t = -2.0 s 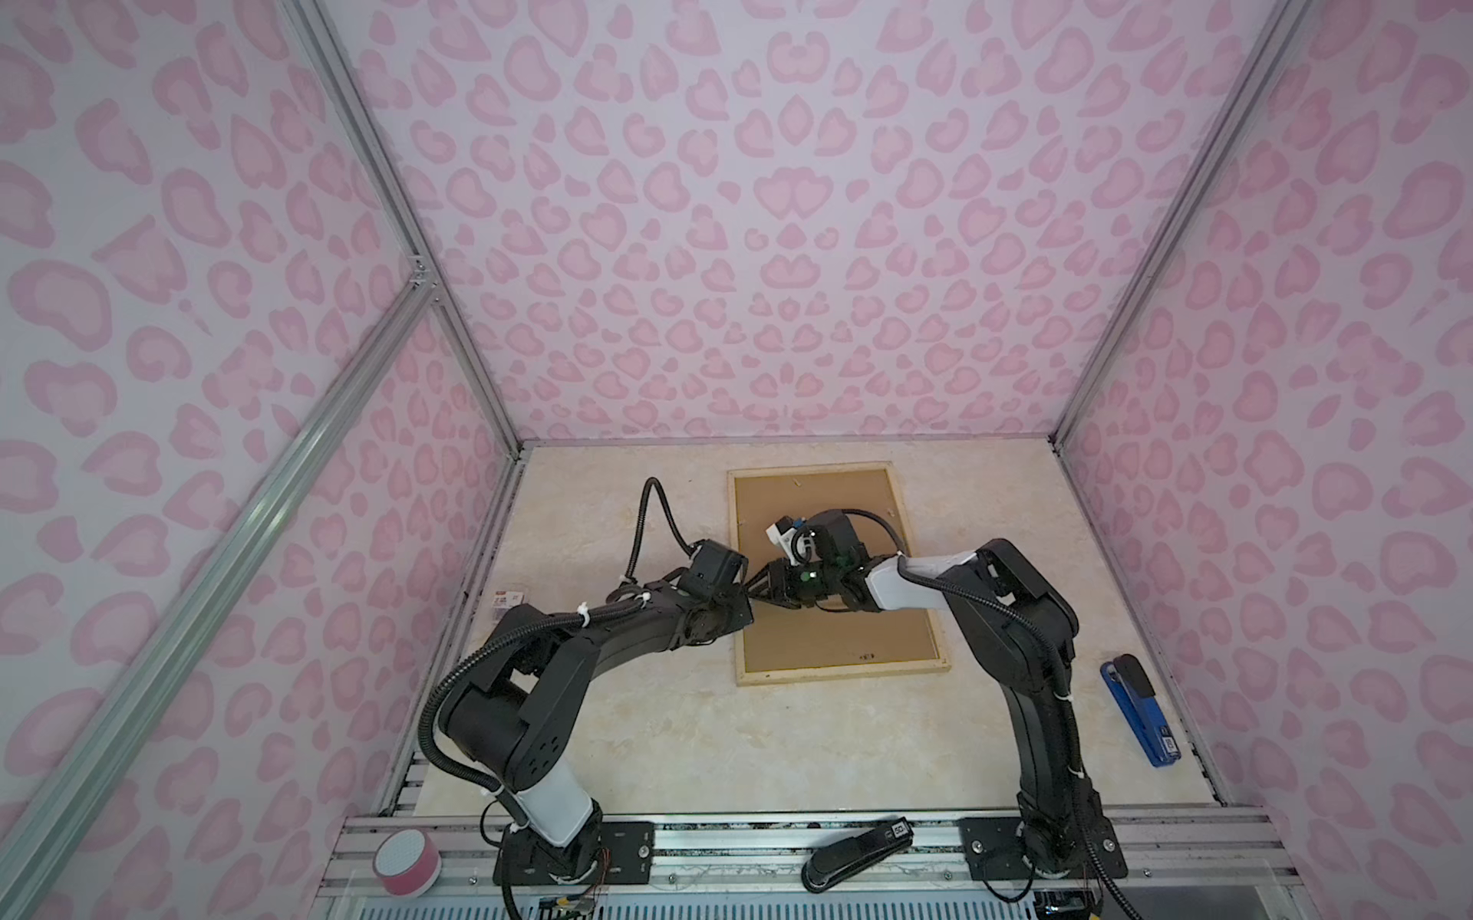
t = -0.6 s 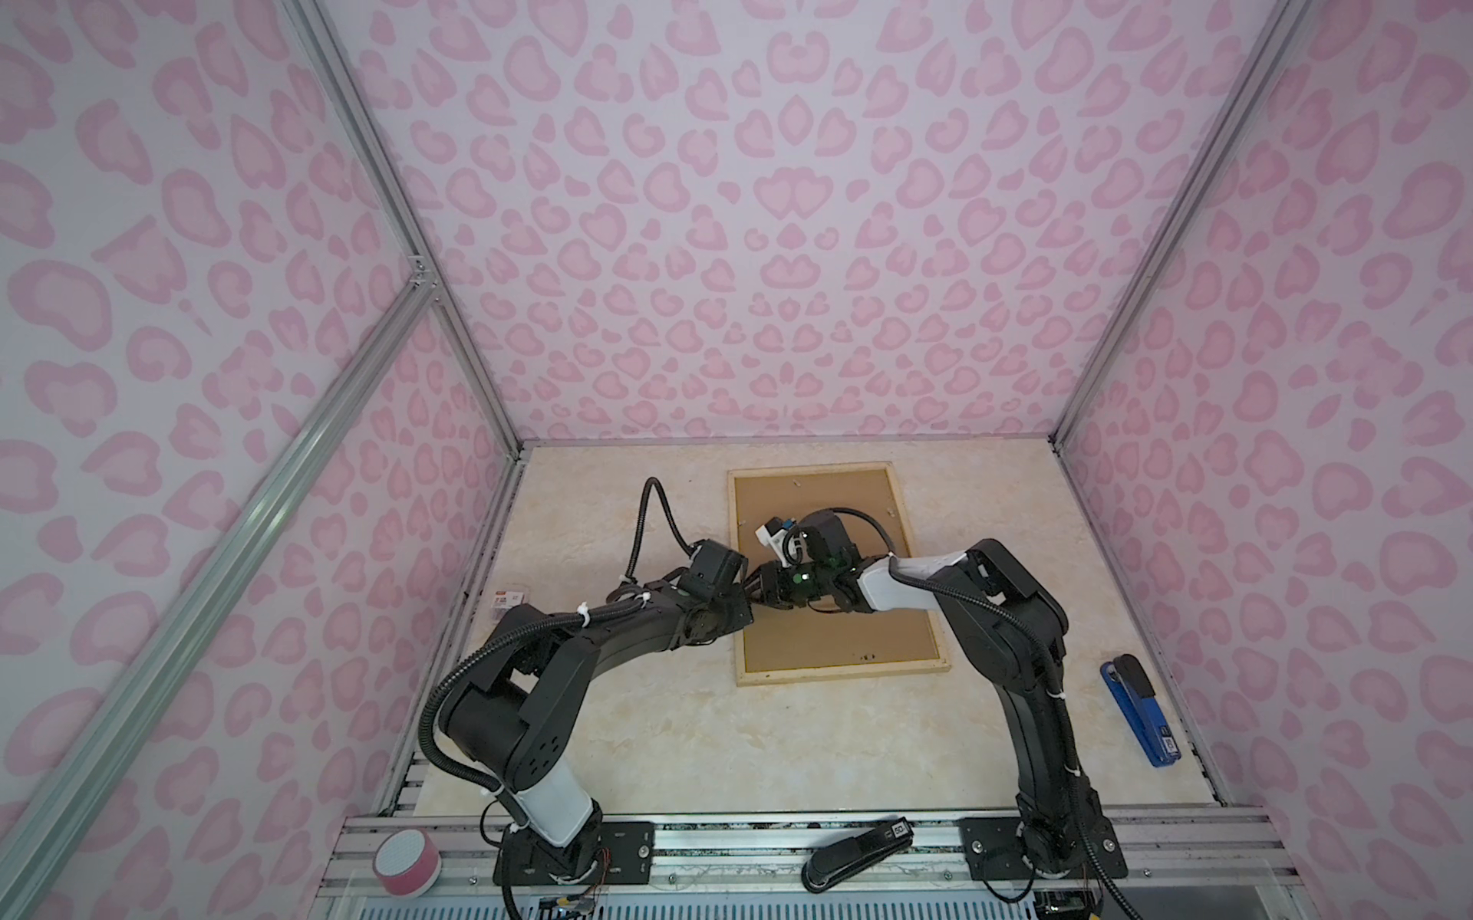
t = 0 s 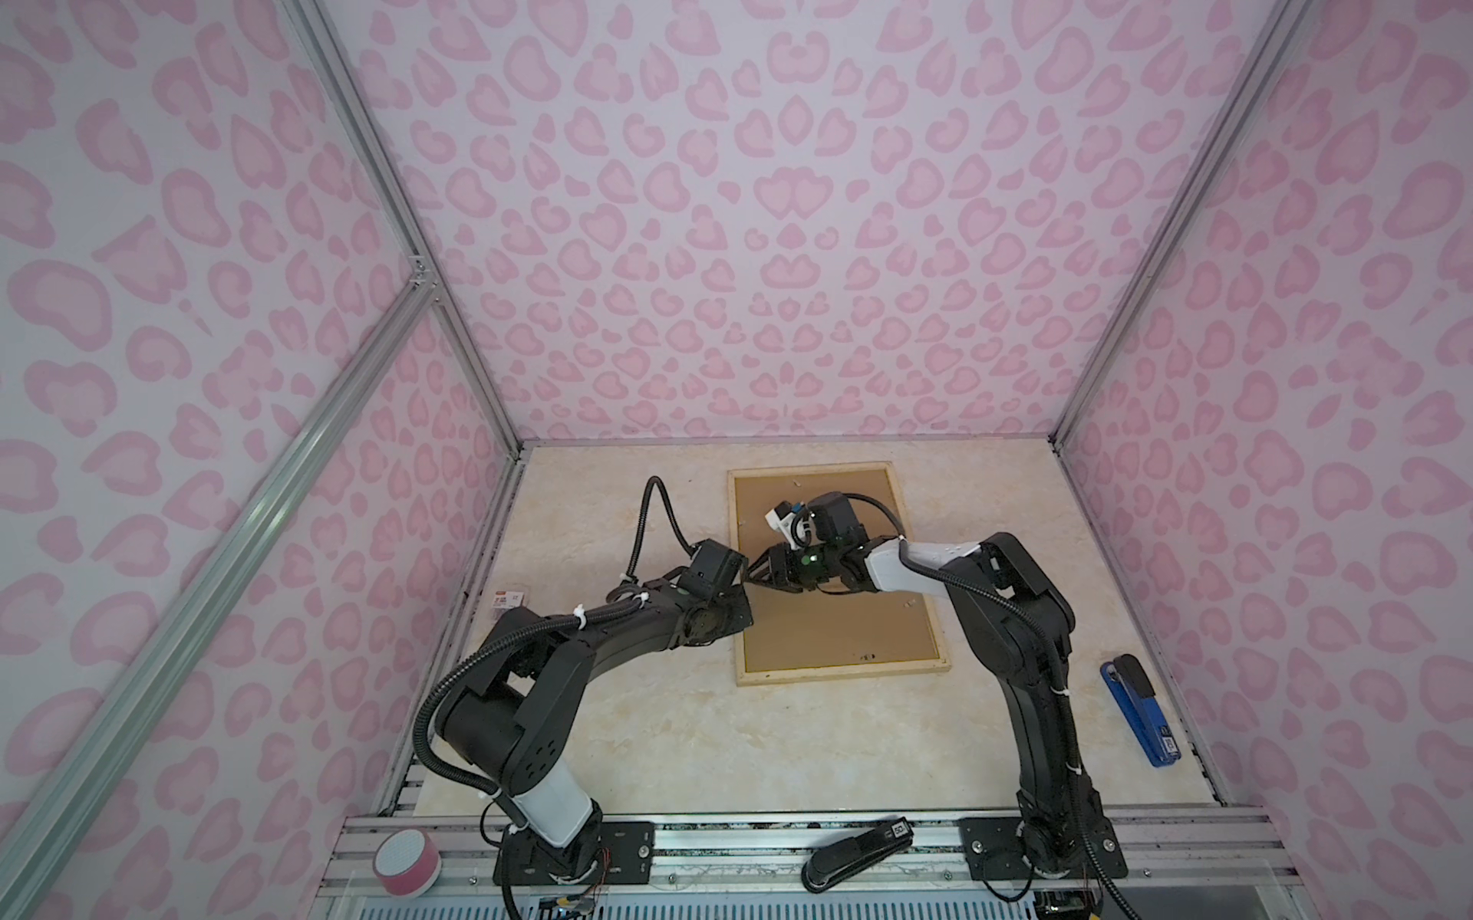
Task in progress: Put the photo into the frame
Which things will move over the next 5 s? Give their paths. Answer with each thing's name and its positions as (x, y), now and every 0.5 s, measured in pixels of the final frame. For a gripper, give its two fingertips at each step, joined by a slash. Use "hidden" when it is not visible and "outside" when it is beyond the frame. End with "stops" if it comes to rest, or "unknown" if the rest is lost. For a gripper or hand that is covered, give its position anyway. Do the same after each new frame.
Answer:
robot's left gripper: (733, 617)/(739, 615) (728, 620)/(743, 616) (734, 623)/(742, 622) (740, 604)/(747, 605) (733, 585)/(753, 588) (721, 662)/(733, 661) (721, 657)/(732, 656) (709, 625)/(720, 623) (701, 622)/(719, 619) (745, 645)/(767, 643) (750, 646)/(763, 645)
robot's right gripper: (743, 576)/(753, 579) (830, 517)/(846, 519) (861, 538)/(877, 540) (896, 516)/(913, 519) (898, 470)/(915, 473) (904, 464)/(919, 467) (912, 481)/(927, 484) (944, 530)/(960, 534) (956, 578)/(972, 583) (956, 544)/(974, 550) (946, 539)/(964, 544)

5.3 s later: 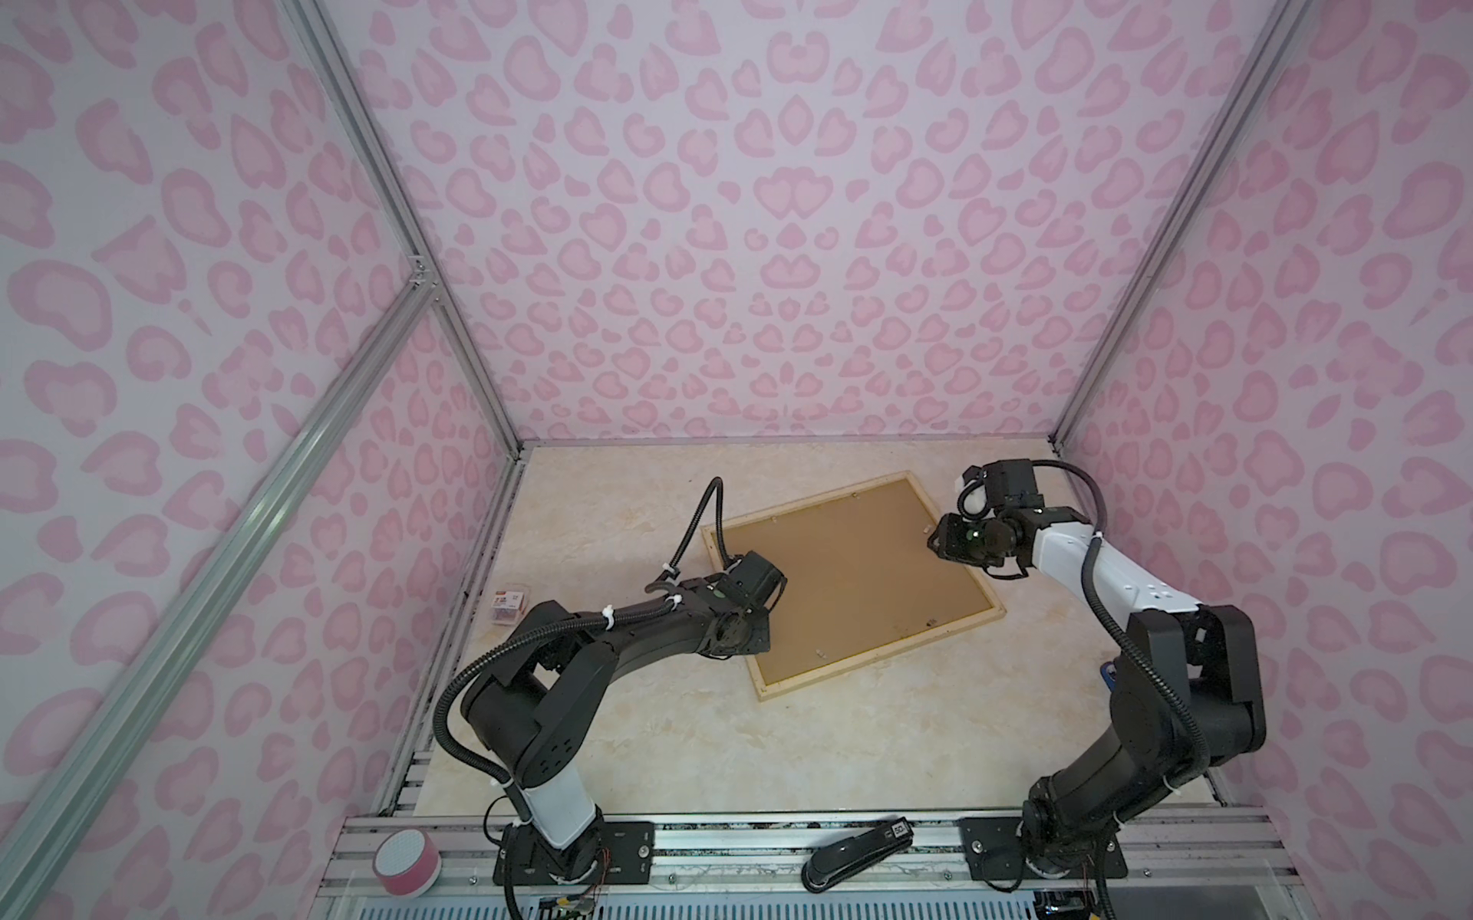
robot's left gripper: (740, 638)/(751, 637) (728, 606)/(736, 607) stops
robot's right gripper: (929, 543)/(947, 547) (847, 563)/(864, 563) (782, 585)/(794, 584) (753, 595)/(763, 594) (739, 596)/(747, 595) (729, 596)/(736, 596) (728, 593)/(735, 593) stops

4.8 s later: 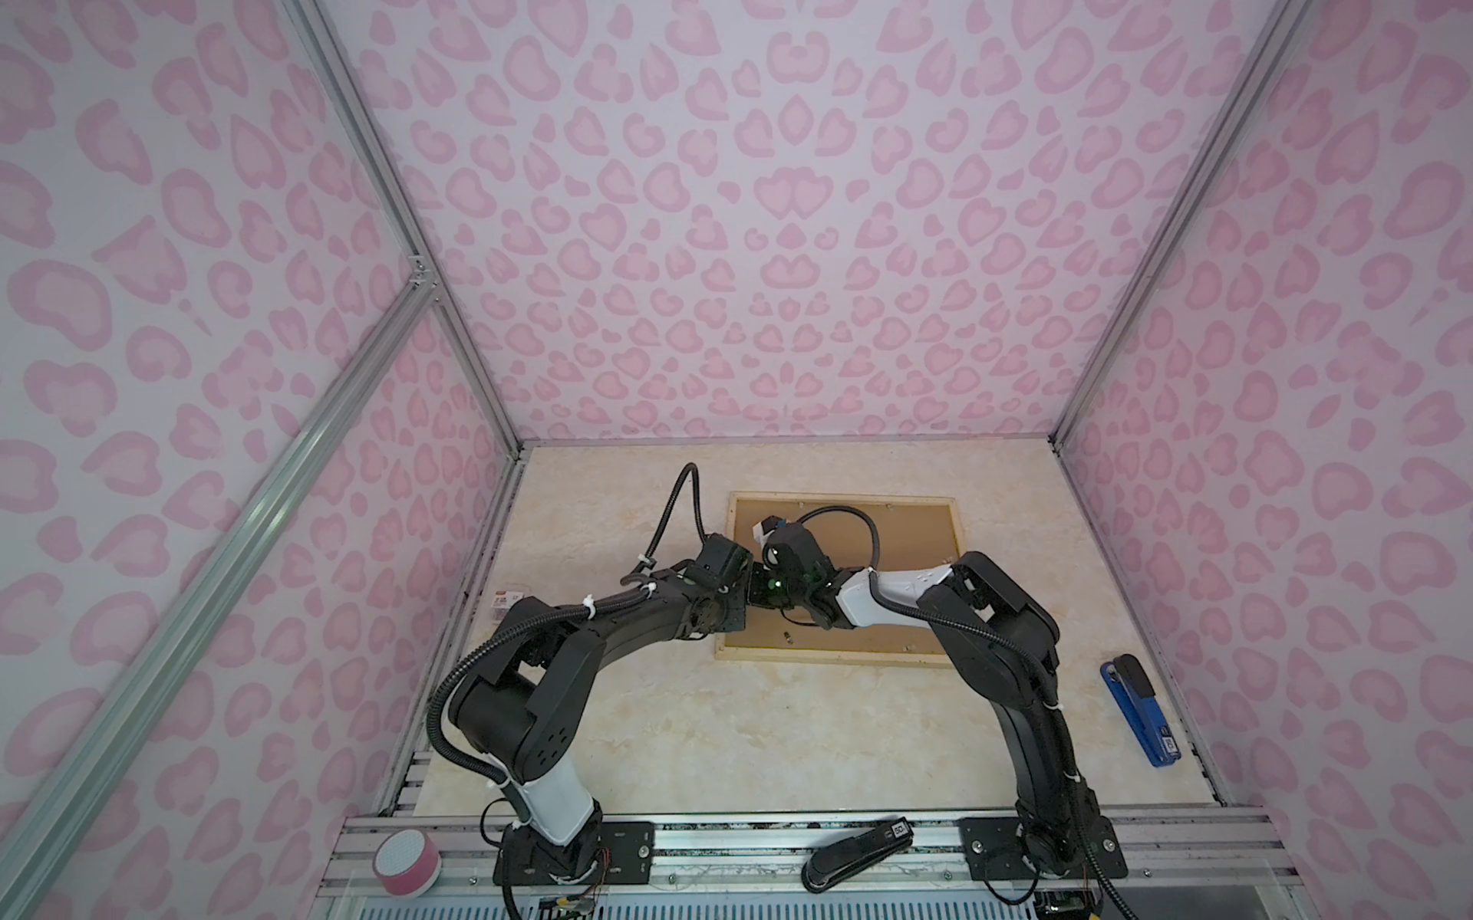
wooden picture frame: (847, 577) (842, 570) (842, 570) (842, 570) (842, 570) (843, 573) (845, 586) (836, 595) (826, 608) stops
robot's left gripper: (724, 615)/(731, 615) (722, 613)/(729, 613) (721, 612)/(728, 612) (720, 608)/(738, 608) (713, 637)/(725, 636) (736, 663)/(744, 663) (713, 646)/(721, 644) (703, 595)/(711, 593) (711, 556)/(719, 554) (701, 562)/(712, 560) (716, 595)/(726, 593)
robot's right gripper: (727, 586)/(735, 588) (723, 583)/(731, 585) (728, 578)/(738, 581) (786, 522)/(800, 523) (836, 480)/(850, 480) (847, 484)/(861, 484) (870, 504)/(883, 505) (911, 545)/(926, 547) (919, 583)/(933, 586) (903, 562)/(919, 565) (784, 538)/(794, 537)

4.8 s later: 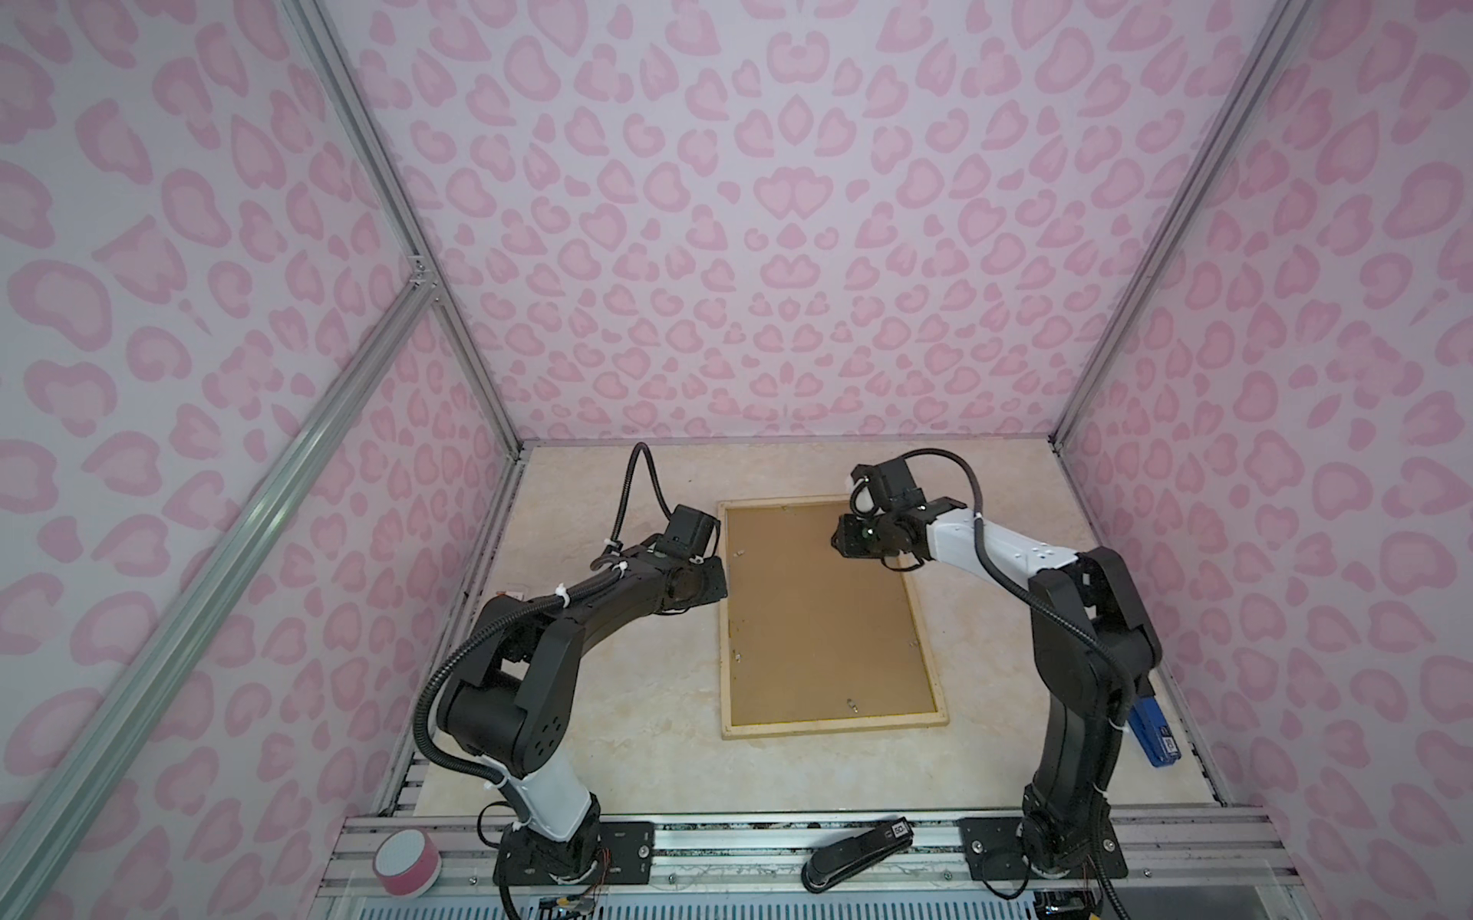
wooden picture frame: (819, 612) (819, 612) (819, 612) (819, 612) (819, 612) (819, 612) (819, 612) (821, 610) (823, 590) stops
robot's left gripper: (703, 588)/(714, 586) (724, 599)/(733, 597) (726, 596)/(733, 594) (726, 595)/(733, 593) (725, 594)/(732, 592) (705, 602)/(716, 599) (717, 666)/(731, 664) (722, 675)/(731, 674) (730, 649)/(737, 648) (727, 629)/(735, 628) (722, 642)/(732, 641)
robot's right gripper: (832, 542)/(844, 542) (750, 550)/(759, 550) (732, 553)/(742, 553) (721, 548)/(730, 549) (719, 550)/(728, 551) (747, 534)/(757, 534) (783, 567)/(793, 568) (788, 575)/(799, 576) (779, 587)/(790, 587) (748, 602)/(758, 601) (742, 604)/(752, 604)

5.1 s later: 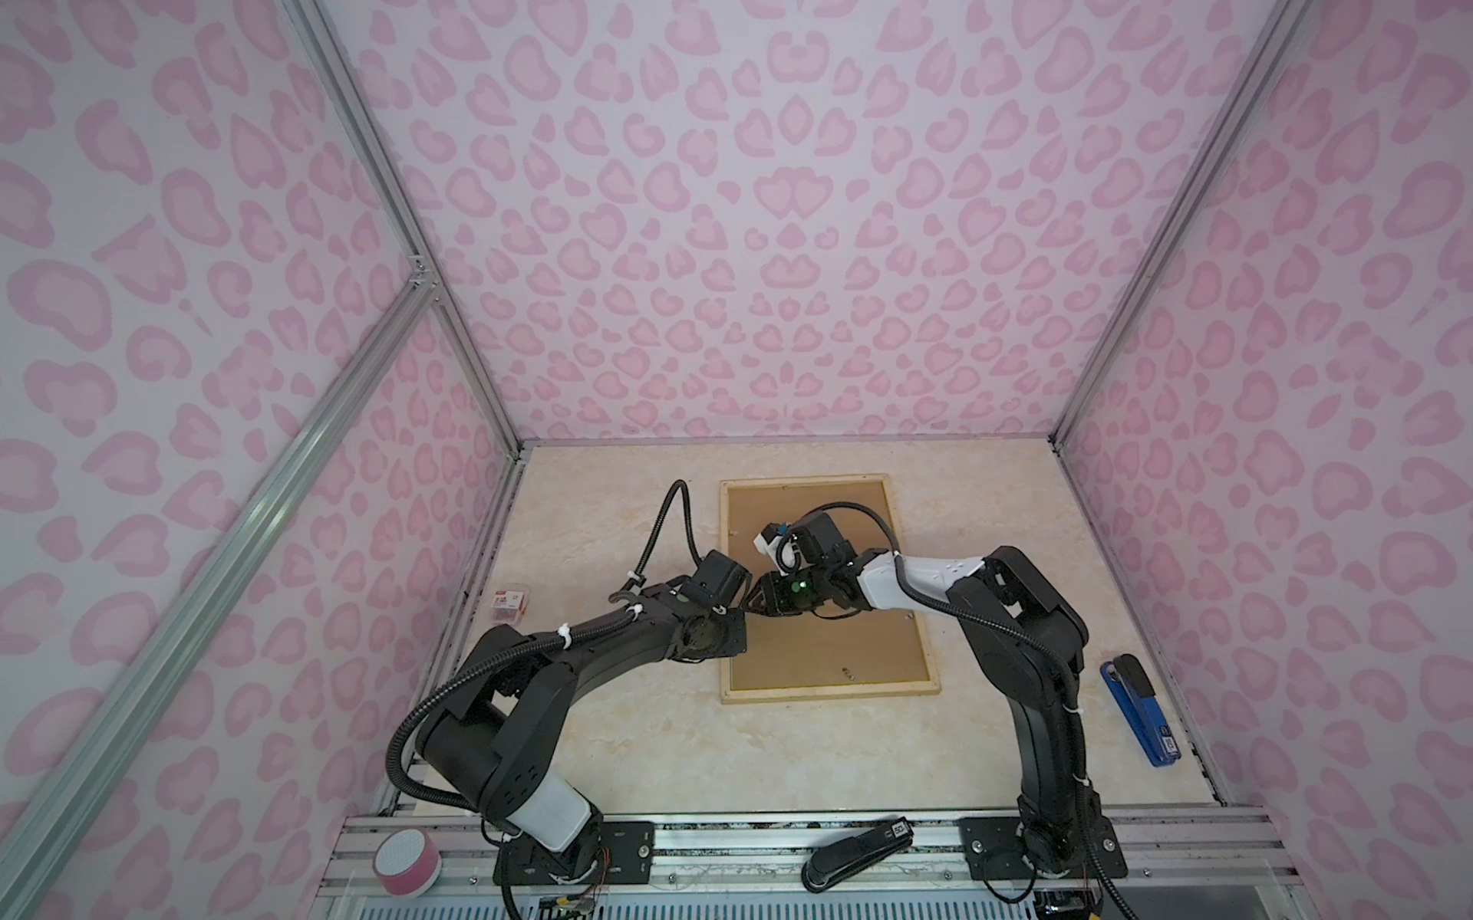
robot's left gripper: (723, 641)/(733, 640) (722, 654)/(731, 653) (722, 654)/(729, 654) (722, 653)/(729, 653) (721, 654)/(729, 653) (722, 653)/(729, 653) (722, 653)/(729, 653) (711, 648)/(732, 646) (713, 686)/(730, 686) (718, 711)/(734, 710) (722, 703)/(737, 702)
robot's right gripper: (743, 606)/(753, 605) (734, 617)/(743, 616) (728, 625)/(736, 625) (723, 627)/(731, 627) (731, 631)/(739, 631) (728, 638)/(736, 638) (726, 637)/(734, 636) (749, 601)/(760, 601) (828, 499)/(841, 500) (844, 469)/(856, 472) (847, 466)/(860, 468)

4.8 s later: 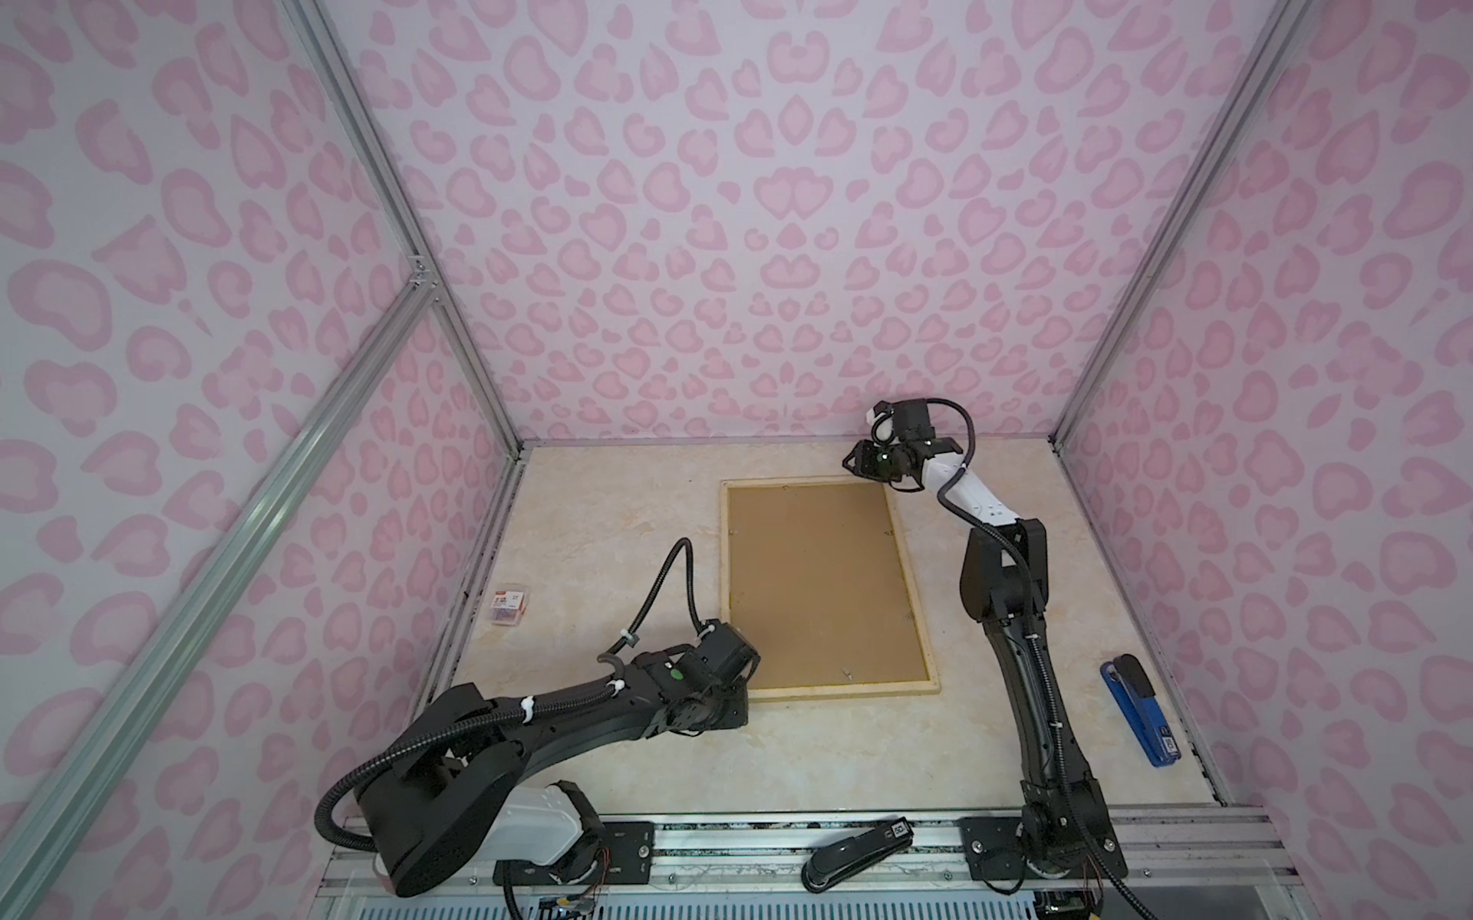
robot's left gripper: (723, 708)/(738, 707) (720, 692)/(735, 689) (697, 652)/(711, 650) (690, 600)/(704, 598) (682, 566)/(698, 563) (678, 596)/(695, 592) (695, 614)/(711, 610) stops
robot's right gripper: (844, 462)/(856, 465) (862, 474)/(875, 476) (913, 511)/(927, 514) (948, 554)/(963, 558) (948, 594)/(963, 599) (891, 557)/(906, 560) (761, 566)/(773, 565) (726, 587)/(738, 586) (714, 580)/(724, 579) (705, 579)/(715, 579) (700, 583)/(709, 584)

